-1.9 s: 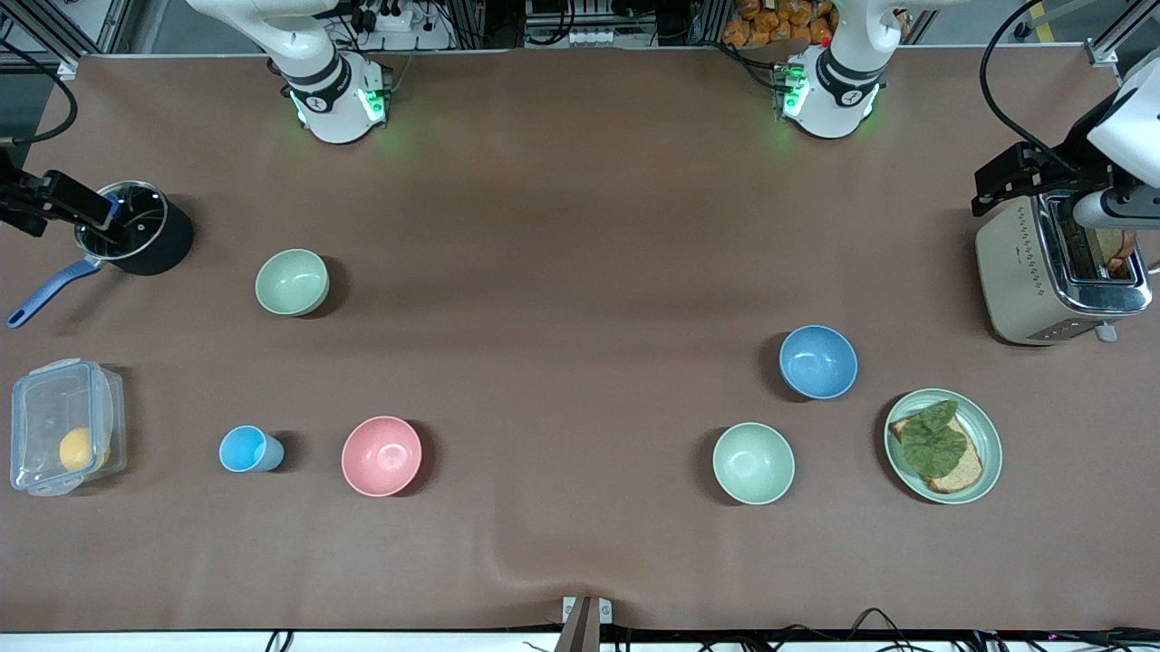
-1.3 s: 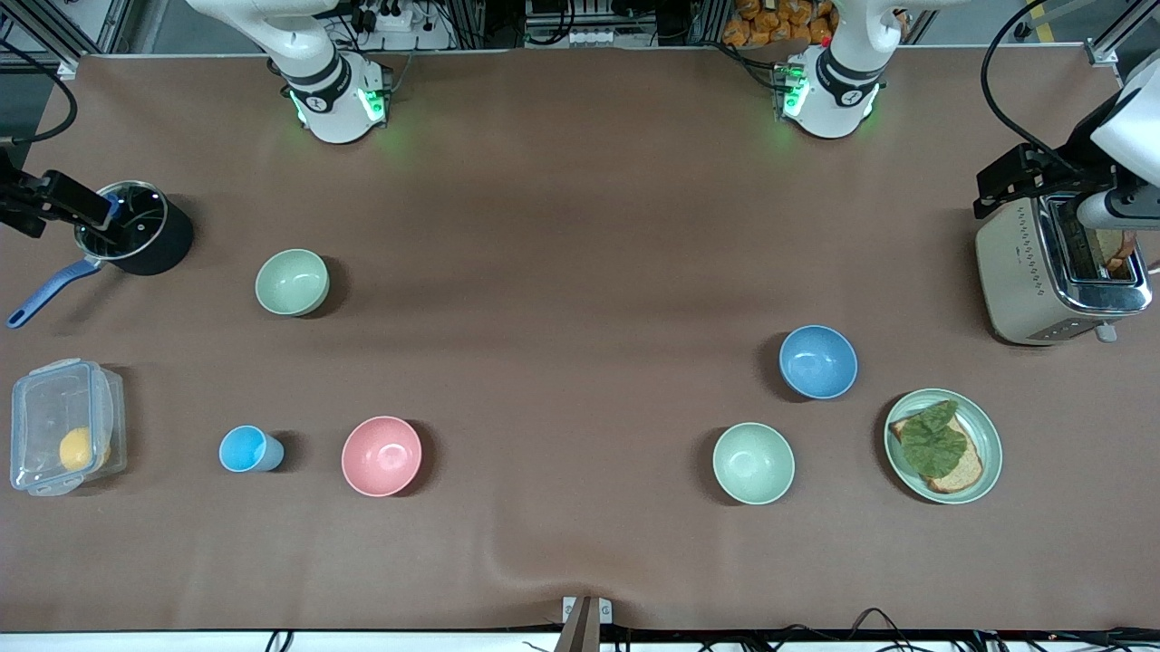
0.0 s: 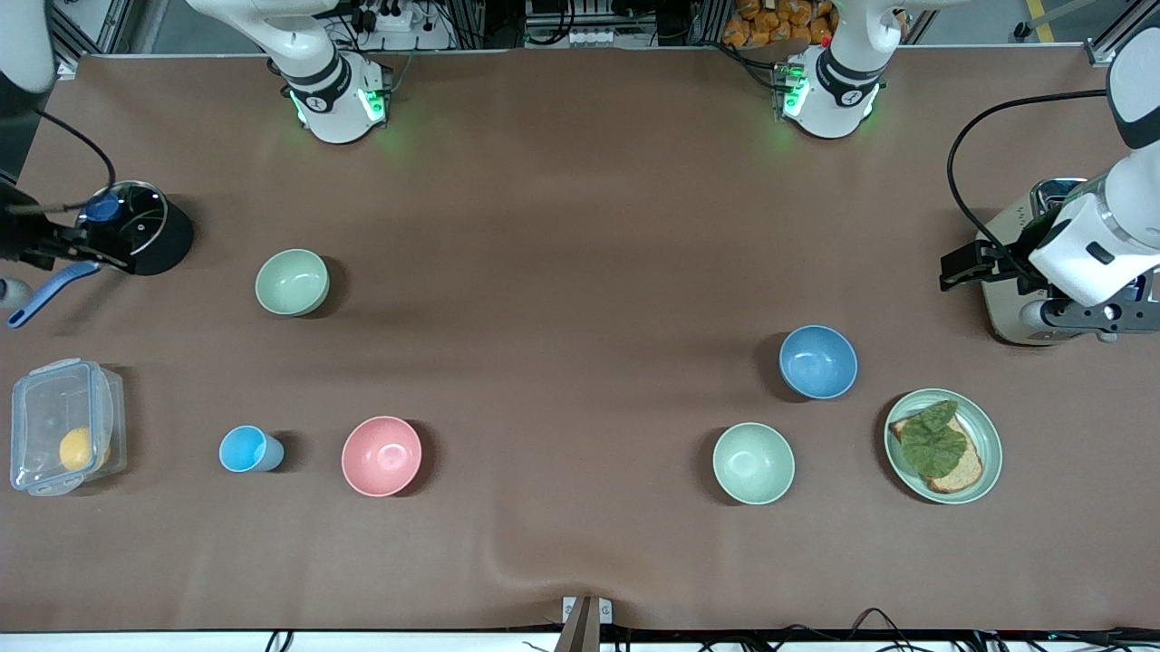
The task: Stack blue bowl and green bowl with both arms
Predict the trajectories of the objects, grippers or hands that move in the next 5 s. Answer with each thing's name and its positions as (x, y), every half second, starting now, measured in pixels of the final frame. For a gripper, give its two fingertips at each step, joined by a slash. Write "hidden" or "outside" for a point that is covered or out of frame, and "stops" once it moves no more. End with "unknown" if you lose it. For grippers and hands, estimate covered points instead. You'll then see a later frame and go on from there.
green bowl: (292, 283) (292, 283) (292, 283) (292, 283) (292, 284) (290, 289) (308, 290) (374, 290) (452, 288) (495, 290) (539, 292)
blue bowl: (817, 362) (817, 362) (817, 362) (817, 362) (817, 362) (817, 362) (817, 362) (817, 363) (812, 368) (771, 358) (730, 347)
robot's left gripper: (944, 286)/(1015, 288) (942, 297)/(1012, 298) (921, 332)/(986, 333) (895, 347)/(954, 347) (864, 370)/(916, 370) (843, 369)/(892, 367) (833, 369)/(881, 367) (841, 372)/(859, 371) (846, 372)/(850, 371) (862, 384)/(865, 383) (795, 352)/(798, 352)
robot's right gripper: (56, 263)/(131, 267) (119, 284)/(180, 285) (173, 285)/(226, 285) (188, 284)/(236, 283) (231, 294)/(263, 293) (250, 299)/(268, 298) (275, 293)/(277, 292) (341, 289)/(343, 290) (423, 282)/(425, 283) (491, 284)/(493, 285) (539, 280)/(541, 281)

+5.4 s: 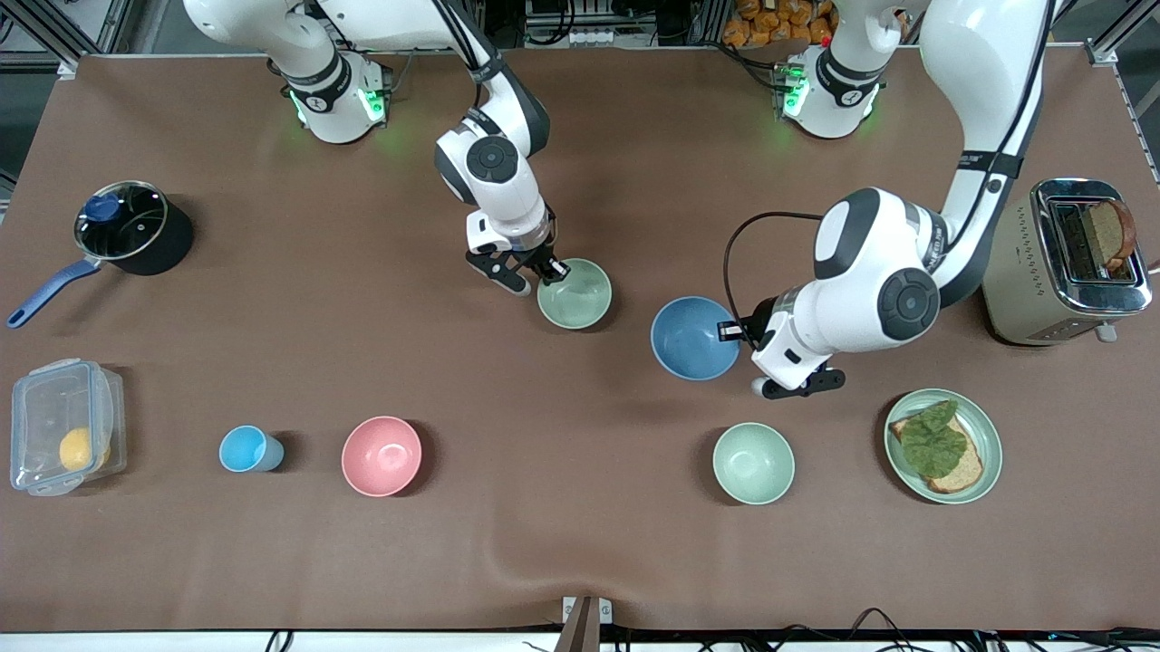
blue bowl: (696, 339) (676, 327) (649, 321) (633, 314) (616, 304) (589, 289) (578, 288) stops
robot's left gripper: (727, 333)/(730, 332) (708, 321)/(711, 321) (678, 316)/(680, 315) (661, 307)/(664, 307) (646, 299)/(648, 299) (617, 283)/(619, 282) (609, 280)/(613, 280) (588, 296)/(624, 290) (637, 325)/(688, 315) (720, 350)/(778, 335) (818, 349)/(882, 338)
robot's right gripper: (546, 281)/(548, 282) (547, 282)/(550, 284) (541, 276)/(567, 296) (517, 291)/(544, 325) (509, 296)/(526, 336) (512, 295)/(524, 336) (522, 299)/(530, 340) (522, 299)/(530, 340) (521, 299)/(531, 339) (462, 286)/(481, 325) (373, 267)/(402, 304)

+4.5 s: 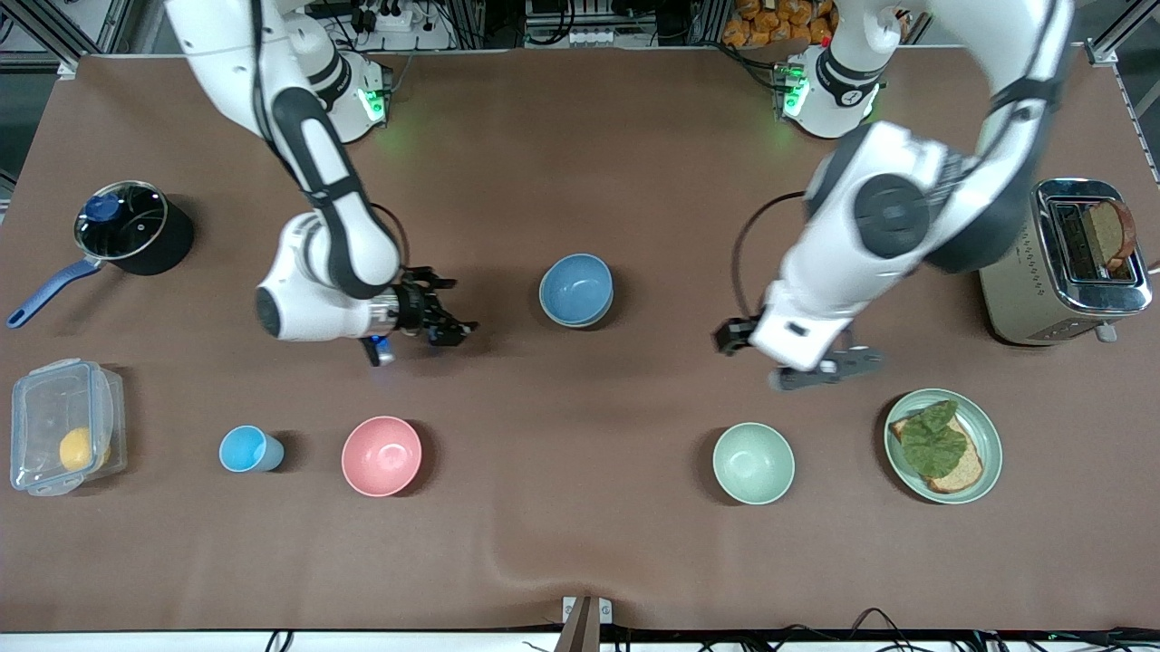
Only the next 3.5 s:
robot's left gripper: (730, 350)/(788, 336) (821, 347)/(885, 337) (884, 300)/(956, 295) (935, 252)/(1010, 246) (958, 219)/(1037, 218) (959, 215)/(1038, 216) (950, 214)/(1028, 216) (936, 211)/(1014, 216)
robot's right gripper: (455, 284)/(475, 323) (366, 266)/(396, 303) (300, 257)/(337, 292) (221, 251)/(261, 280) (154, 257)/(204, 284) (102, 249)/(161, 269) (77, 238)/(144, 252) (84, 229)/(153, 240)

